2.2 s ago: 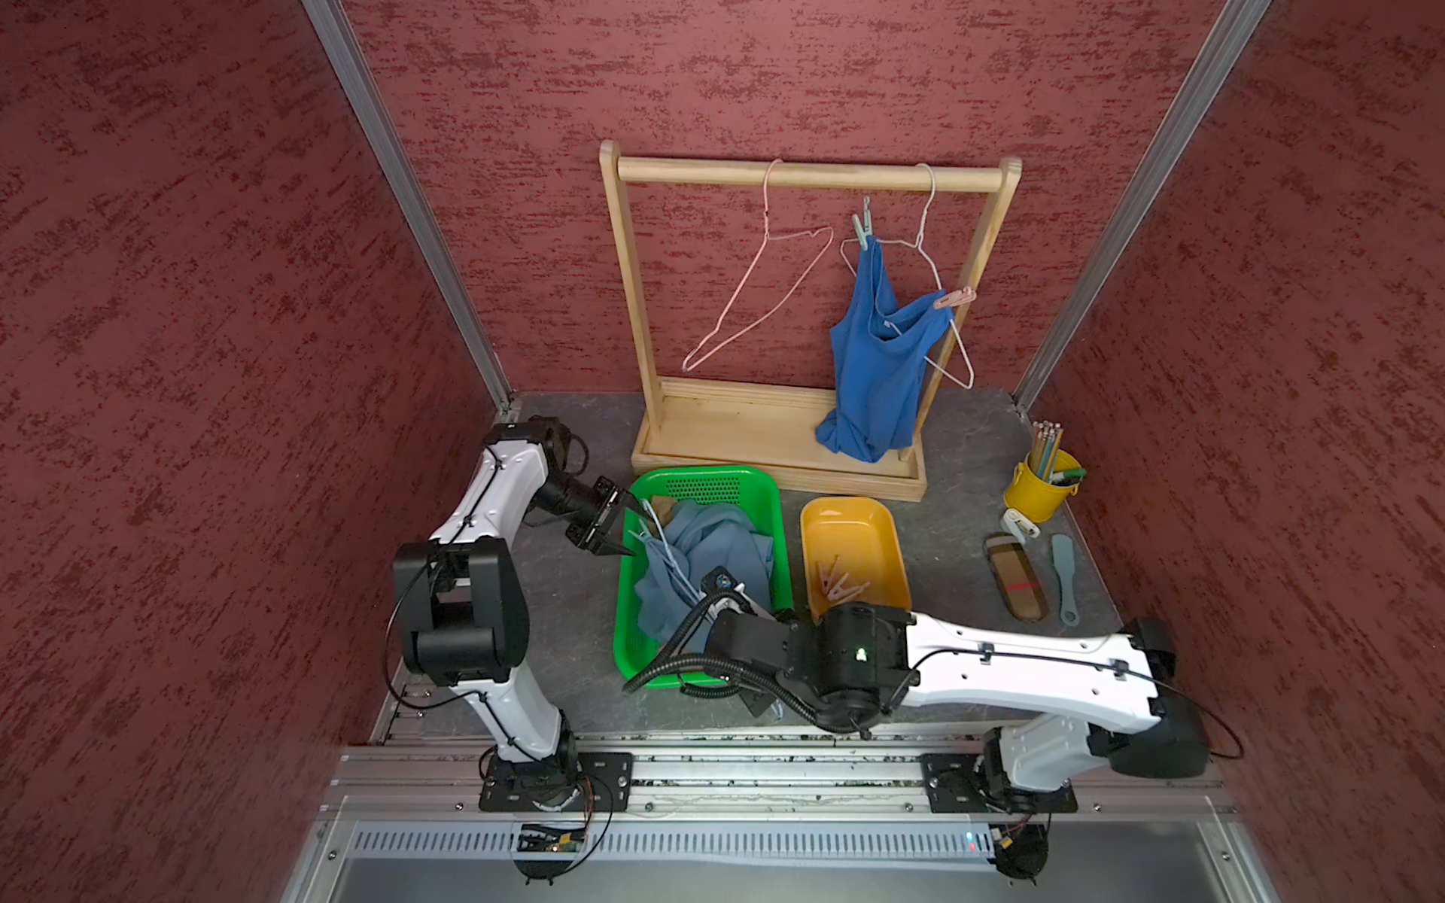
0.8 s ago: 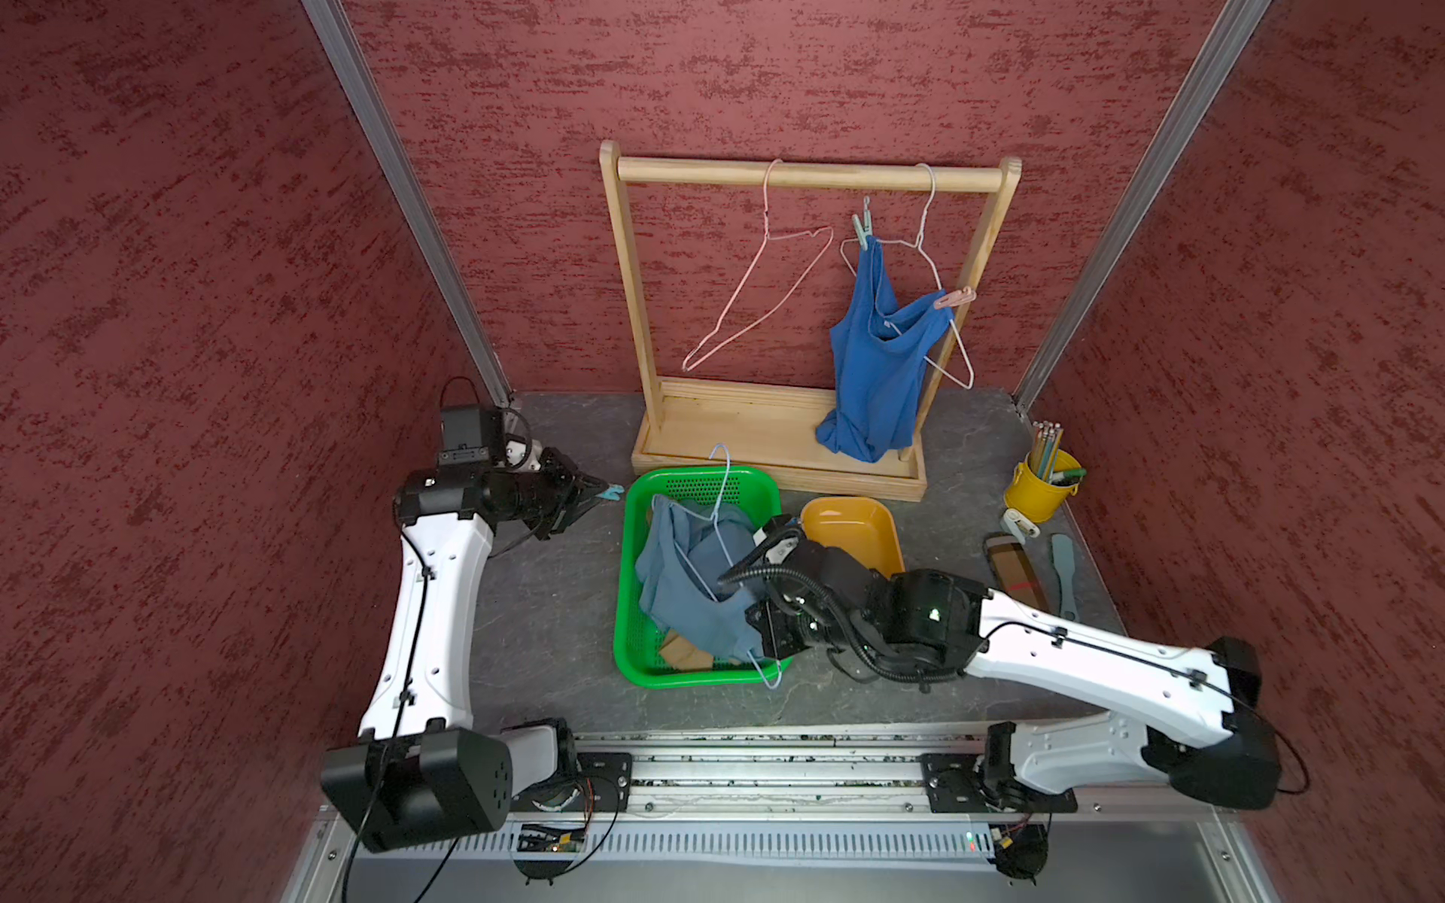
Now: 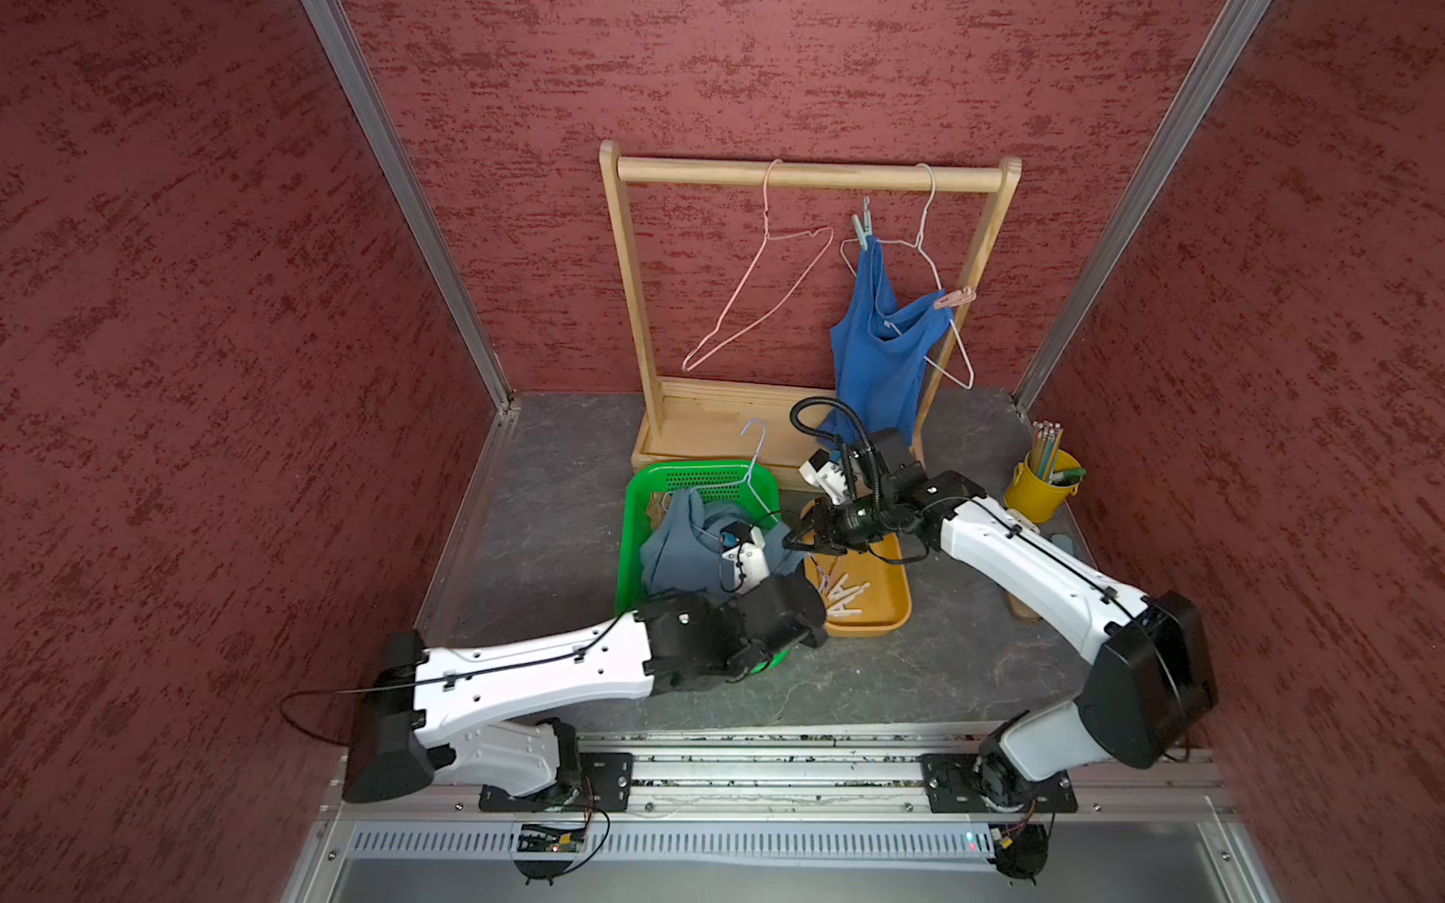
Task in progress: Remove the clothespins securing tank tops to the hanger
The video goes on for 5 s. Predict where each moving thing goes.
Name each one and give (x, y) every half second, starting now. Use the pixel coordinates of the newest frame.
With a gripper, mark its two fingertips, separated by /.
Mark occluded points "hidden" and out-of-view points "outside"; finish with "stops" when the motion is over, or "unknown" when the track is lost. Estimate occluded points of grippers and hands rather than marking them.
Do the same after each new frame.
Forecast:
teal clothespin: (774, 540) (856, 596) (865, 632) (858, 630) hidden hidden hidden (874, 600) stops
robot's left gripper: (797, 595)/(806, 591) (848, 619)/(857, 617) (869, 649)/(877, 647) (869, 652)/(875, 650) (867, 612)/(873, 609) (867, 599)/(907, 582) (832, 676)/(889, 666) (605, 611)/(647, 577) (646, 559)/(686, 534) (646, 529)/(668, 506) (661, 512)/(669, 503)
robot's right gripper: (784, 543)/(787, 543) (786, 504)/(788, 504) (789, 517)/(790, 517) (786, 516)/(788, 516) (782, 509)/(783, 509) (782, 506)/(784, 507) (796, 503)/(797, 504) (807, 533)/(809, 533) (771, 577)/(772, 577) (764, 565)/(766, 565) (768, 565)/(769, 566)

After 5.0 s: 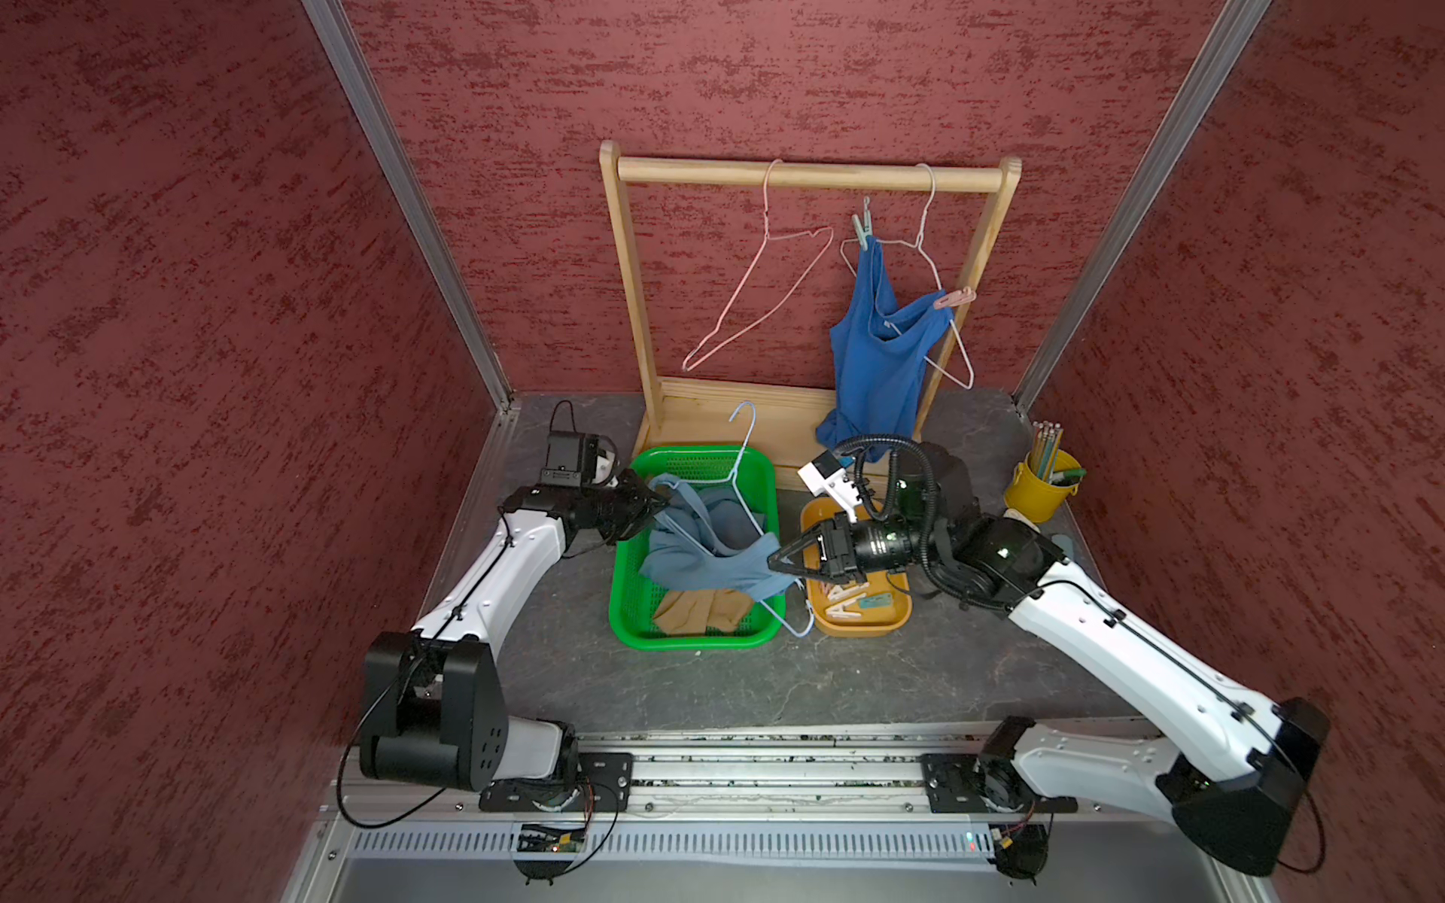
light blue wire hanger: (738, 521) (747, 533) (747, 531) (747, 533) (745, 535) (732, 531) (717, 527) (702, 522) (683, 523) (653, 507) (591, 499)
robot's left gripper: (662, 511)/(668, 503) (659, 499)/(660, 497) (649, 499)/(651, 497) (647, 502)/(648, 500) (635, 508)/(636, 506) (643, 495)/(644, 494) (657, 546)/(692, 520) (680, 445)/(718, 429) (704, 458)/(704, 458) (660, 417)/(663, 417) (611, 413)/(613, 414)
robot's right gripper: (767, 565)/(768, 566) (779, 585)/(780, 585) (783, 583)/(784, 584) (789, 583)/(791, 583) (793, 589)/(794, 589) (798, 580)/(798, 581) (746, 541)/(747, 541) (733, 556)/(734, 557) (730, 563)/(730, 564) (705, 532)/(709, 533) (714, 561)/(735, 564)

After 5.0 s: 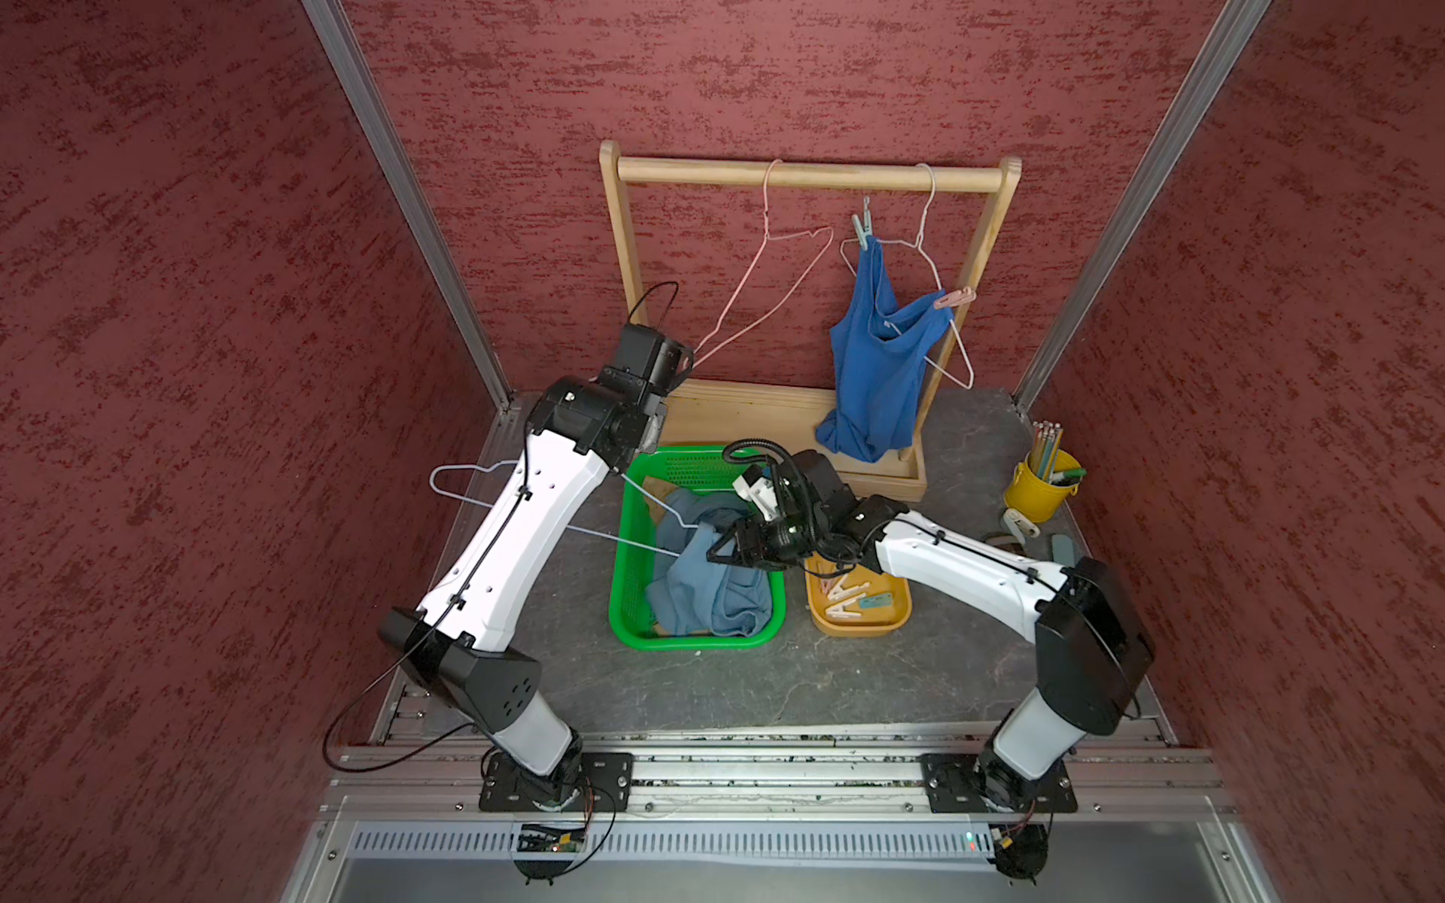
light blue wire hanger: (592, 497) (578, 528) (613, 543) (630, 546) (637, 546) (639, 530) (783, 428) (858, 356) (861, 317) (864, 279) (855, 285)
robot's left gripper: (614, 413)/(616, 413) (588, 429)/(590, 430) (623, 441)/(625, 442) (628, 437)/(630, 438) (641, 440)/(643, 441) (608, 426)/(674, 439) (541, 459)/(602, 430) (575, 485)/(622, 445) (581, 501)/(624, 459) stops
robot's right gripper: (709, 556)/(729, 559) (741, 553)/(784, 560) (680, 565)/(708, 560) (718, 620)/(727, 617) (709, 614)/(713, 613) (713, 615)/(715, 615) (811, 543)/(813, 543) (864, 397)/(866, 398) (861, 373)/(863, 373) (879, 369)/(881, 369) (883, 369)/(885, 369)

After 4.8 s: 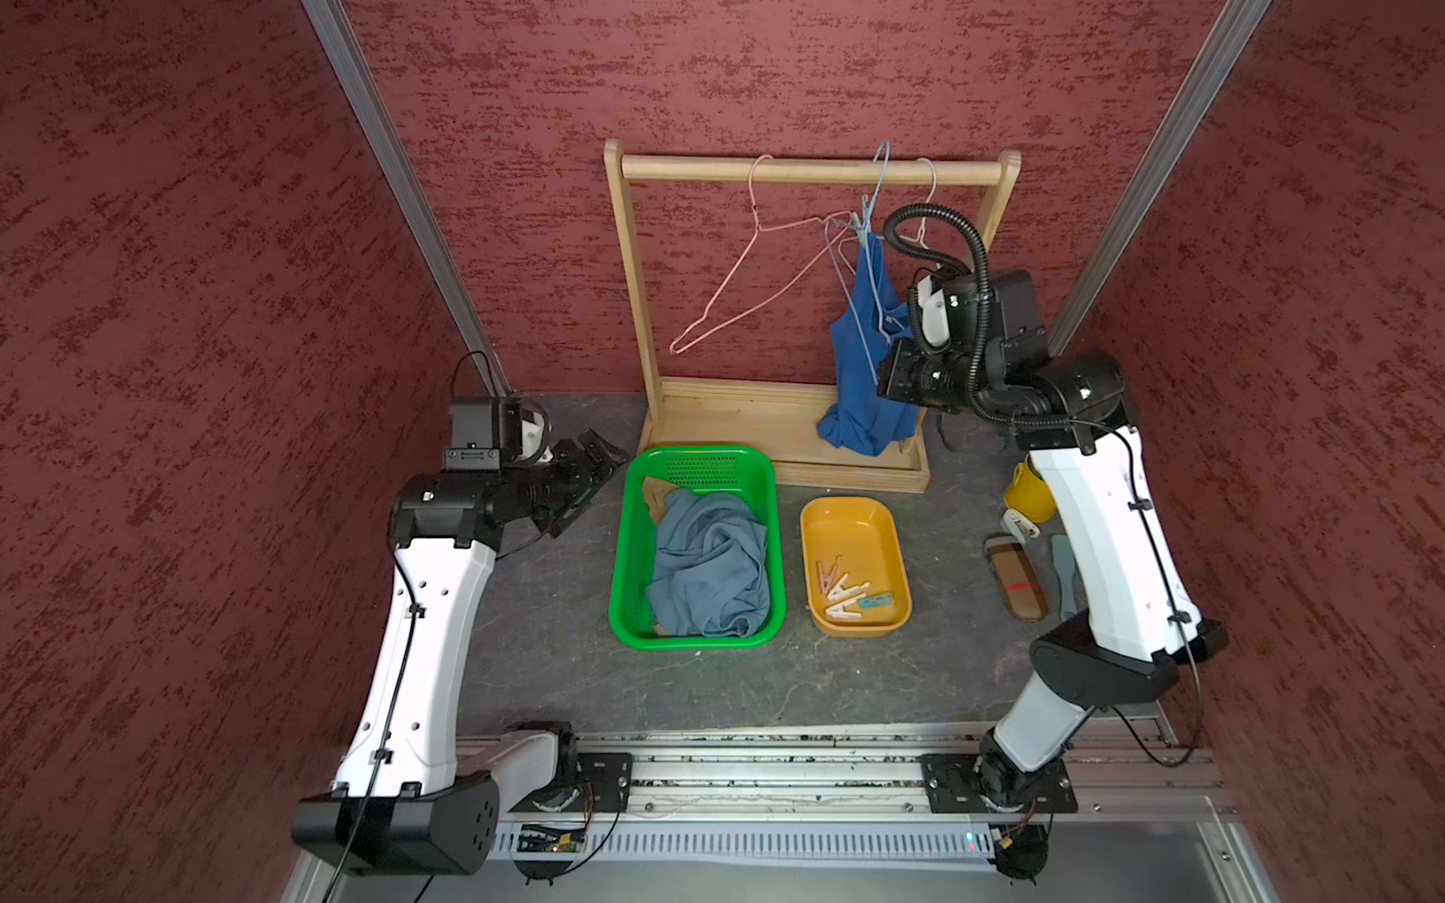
light blue wire hanger: (865, 269) (840, 309) (831, 318) (829, 324) (847, 320) (853, 289) (835, 265) (822, 248) (888, 261) (873, 261) (816, 265)
pink wire hanger: (759, 257) (745, 271) (736, 273) (744, 269) (747, 261) (697, 263) (684, 258) (684, 253) (655, 260) stops
robot's left gripper: (590, 498)/(628, 458) (595, 478)/(643, 450) (630, 366)/(690, 358) (670, 307)/(721, 310) (712, 299)/(720, 299) (685, 312)/(688, 312) (630, 329)/(681, 335) (606, 344)/(659, 347) (614, 371)/(665, 372) (599, 394)/(651, 390) (595, 404)/(645, 396)
robot's right gripper: (885, 365)/(887, 366) (884, 408)/(885, 409) (878, 422)/(880, 423) (878, 434)/(880, 434) (890, 432)/(892, 432) (904, 391)/(906, 392) (854, 375)/(856, 375) (862, 356)/(864, 356) (926, 372)/(928, 373) (906, 356)/(908, 356) (849, 371)/(851, 371)

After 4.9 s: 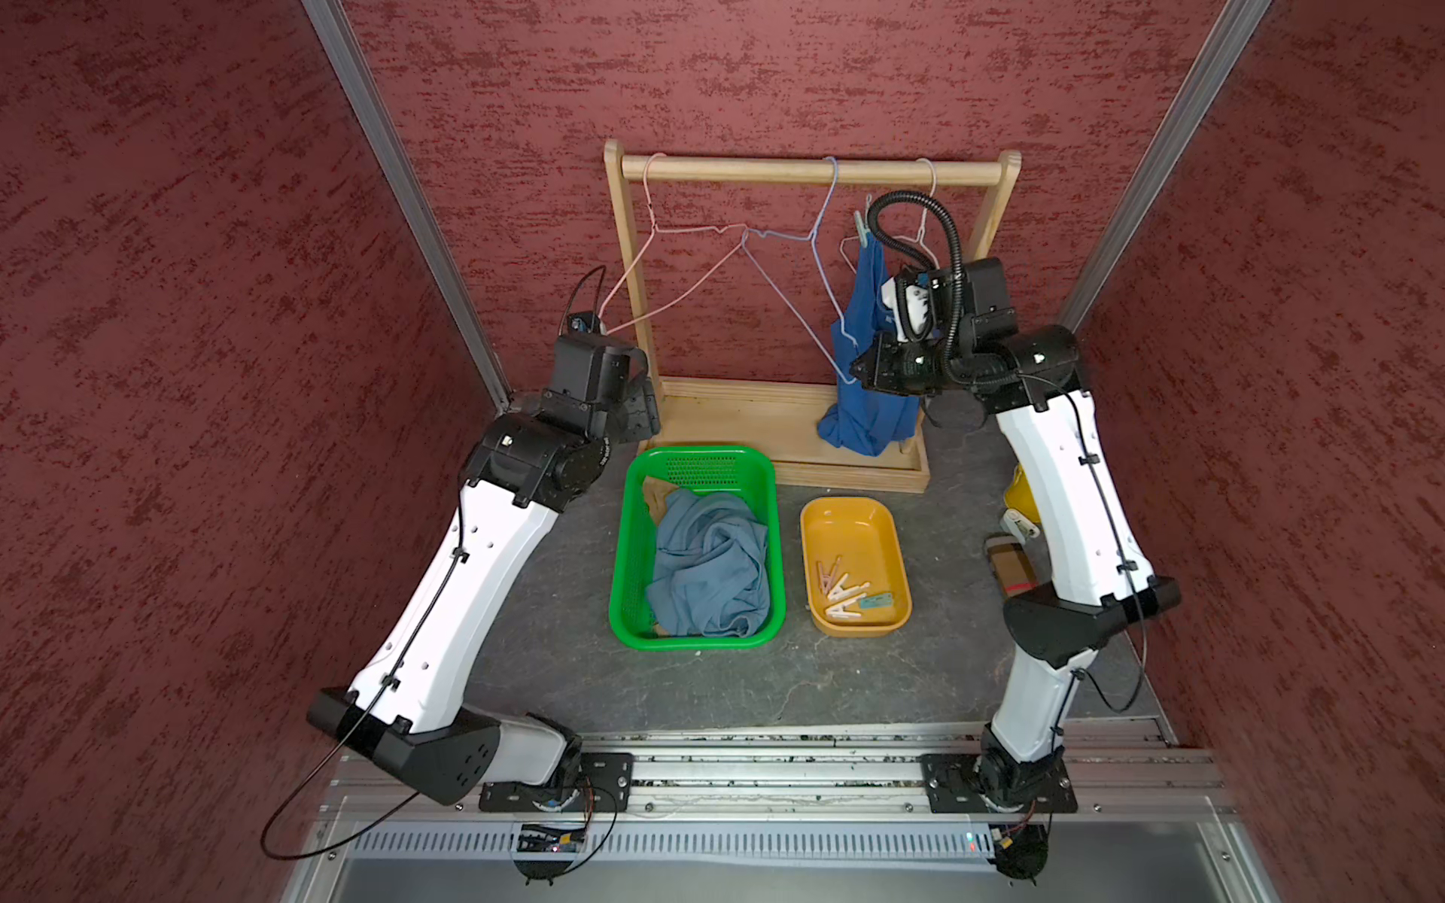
white wire hanger: (912, 280) (912, 280) (913, 277) (910, 275) (916, 274) (930, 271) (967, 279) (1002, 220) (906, 240) (782, 274) (704, 299)
bright blue tank top: (881, 361) (881, 361) (881, 360) (879, 358) (884, 358) (892, 361) (920, 369) (950, 356) (873, 377) (771, 400) (699, 413)
pink clothespin: hidden (957, 291) (957, 291) (951, 291) (956, 289) (972, 285) (1015, 299) (1073, 266) (972, 274) (837, 288) (758, 313)
mint green clothespin: (858, 230) (858, 230) (858, 230) (861, 228) (869, 223) (880, 218) (914, 214) (932, 107) (828, 150) (699, 220) (621, 248)
gray-green clothespin: (869, 214) (869, 214) (869, 214) (872, 213) (880, 209) (890, 204) (925, 192) (950, 74) (842, 122) (705, 199) (626, 224)
robot's left gripper: (593, 402)/(644, 394) (607, 413)/(655, 405) (622, 405)/(670, 398) (629, 403)/(676, 396) (627, 406)/(674, 397) (632, 405)/(680, 397) (633, 431)/(679, 417) (598, 456)/(643, 438) (583, 454)/(626, 433) (583, 450)/(625, 427) (580, 445)/(621, 420)
robot's right gripper: (856, 366)/(857, 366) (843, 381)/(896, 394) (985, 319)/(1034, 343) (949, 335)/(954, 337) (951, 325)/(952, 326) (975, 325)/(976, 325) (1004, 361)/(1006, 362) (1065, 341)/(1066, 341) (1021, 326)/(1021, 326) (854, 334)/(854, 334) (776, 350)/(777, 350)

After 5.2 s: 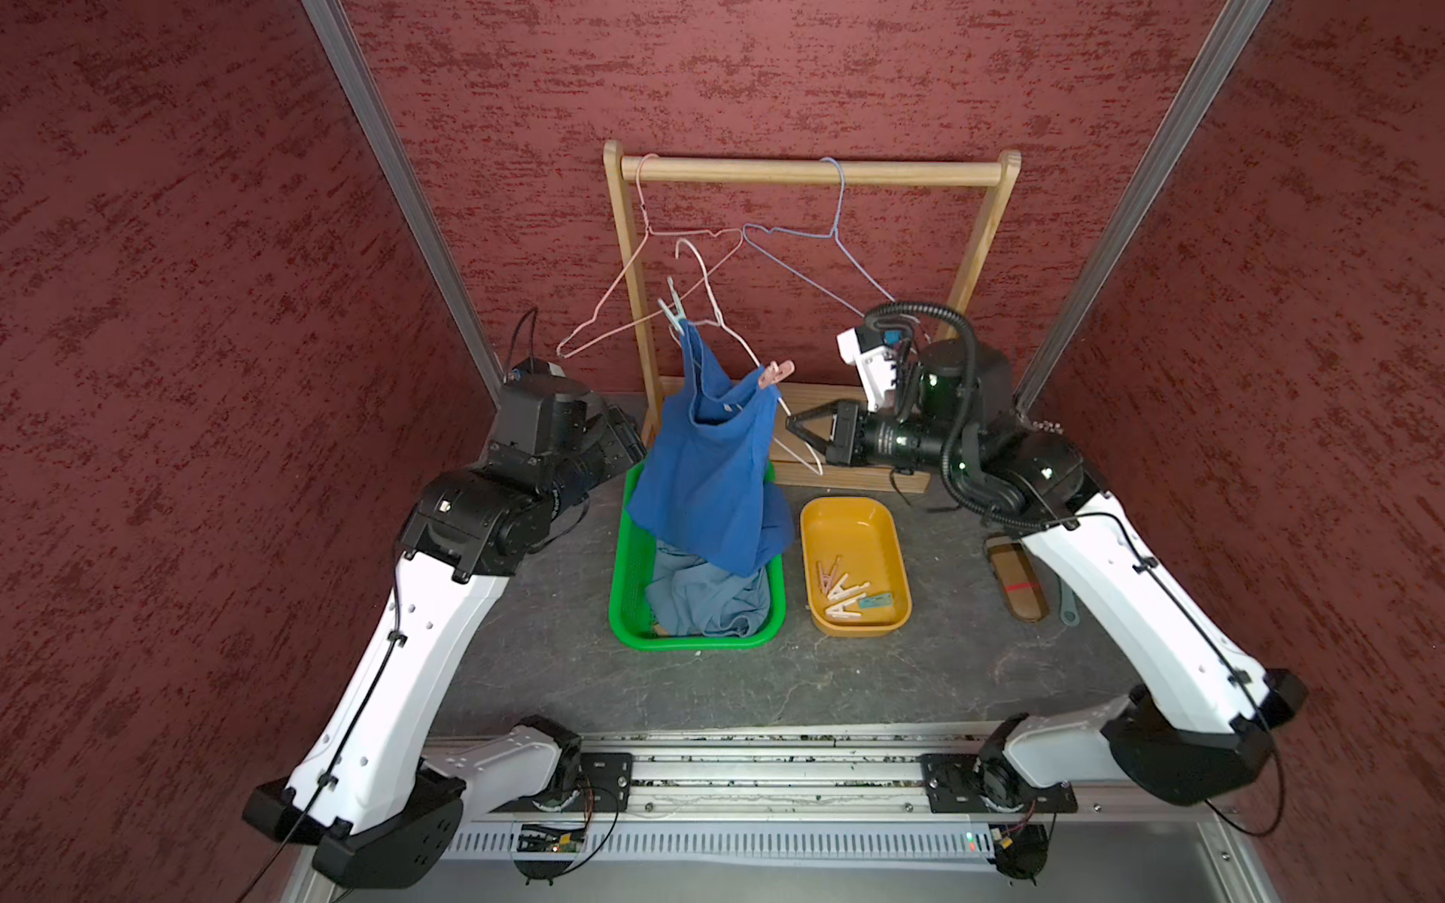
white wire hanger: (731, 366) (714, 497) (707, 485) (701, 504) (678, 524) (667, 525) (664, 521) (675, 508) stops
bright blue tank top: (711, 463) (714, 528) (711, 526) (712, 526) (713, 520) (708, 525) stops
pink clothespin: (774, 375) (738, 499) (736, 497) (710, 509) (653, 529) (653, 525) (658, 526) (675, 514) stops
mint green clothespin: (671, 316) hidden hidden hidden (698, 422) hidden hidden hidden hidden hidden hidden
gray-green clothespin: (677, 298) hidden hidden hidden (709, 415) hidden hidden hidden hidden hidden hidden
robot's left gripper: (595, 446)/(636, 424) (657, 443)/(706, 431) (627, 440)/(673, 421) (681, 432)/(682, 431) (668, 437)/(669, 436) (647, 441)/(649, 440) (626, 453)/(628, 452) (631, 437)/(632, 436) stops
robot's right gripper: (789, 421)/(790, 421) (756, 541)/(758, 541) (747, 542)/(749, 542) (737, 549)/(738, 549) (731, 536)/(770, 533) (736, 557)/(792, 557) (729, 551)/(775, 561) (691, 482)/(730, 495) (658, 505)/(692, 512) (655, 504)/(695, 511) (684, 496)/(732, 512)

